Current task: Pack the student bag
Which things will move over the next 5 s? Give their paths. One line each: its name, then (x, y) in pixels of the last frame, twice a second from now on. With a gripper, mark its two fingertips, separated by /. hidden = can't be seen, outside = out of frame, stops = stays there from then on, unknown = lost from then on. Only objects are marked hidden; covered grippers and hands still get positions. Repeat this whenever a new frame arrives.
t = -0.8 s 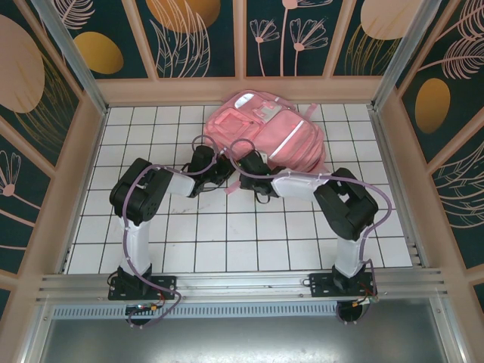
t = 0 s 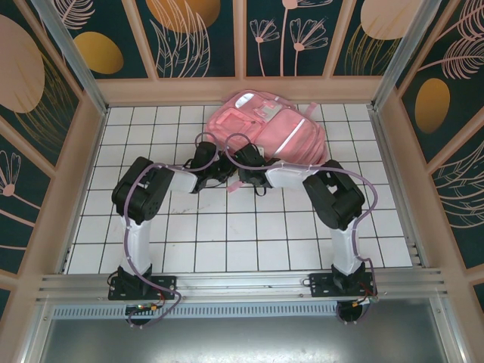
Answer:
pink backpack: (267, 130) (267, 129) (267, 129) (266, 129) (264, 131) (261, 133) (258, 135) (255, 136) (244, 139) (229, 144) (229, 143)
robot's left gripper: (241, 165)/(241, 165) (240, 163)/(240, 163) (241, 163)/(241, 163) (237, 164)/(237, 163) (215, 159)/(215, 159) (206, 163)/(212, 156) (246, 181)/(253, 173) (257, 176)/(257, 176) (221, 172)/(221, 172) (186, 169)/(187, 169) (197, 189)/(202, 180)
robot's right gripper: (246, 172)/(254, 173) (246, 170)/(253, 171) (249, 170)/(250, 170) (258, 179)/(259, 179) (279, 187)/(279, 187) (283, 188)/(283, 188) (280, 188)/(281, 188) (279, 188)/(279, 189) (277, 187)/(278, 187) (252, 188)/(253, 188) (249, 189)/(250, 189)

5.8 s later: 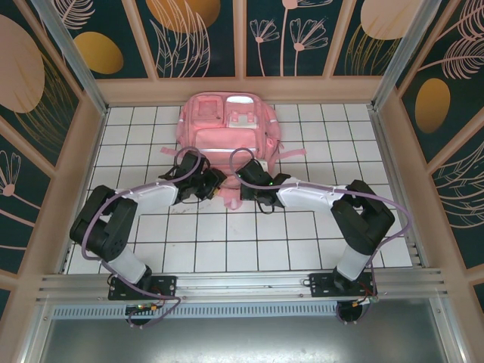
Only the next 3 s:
pink backpack: (228, 142) (227, 143) (222, 146) (219, 148) stops
robot's left gripper: (219, 188)/(225, 180) (219, 184)/(219, 183) (192, 184)/(192, 184) (189, 184)/(189, 184) (192, 183)/(192, 183) (185, 188)/(203, 175) (118, 158)/(144, 145)
robot's right gripper: (250, 188)/(251, 188) (253, 188)/(254, 188) (266, 177)/(266, 177) (272, 162)/(273, 162) (270, 159)/(273, 159) (287, 139)/(309, 146) (312, 146)/(340, 154)

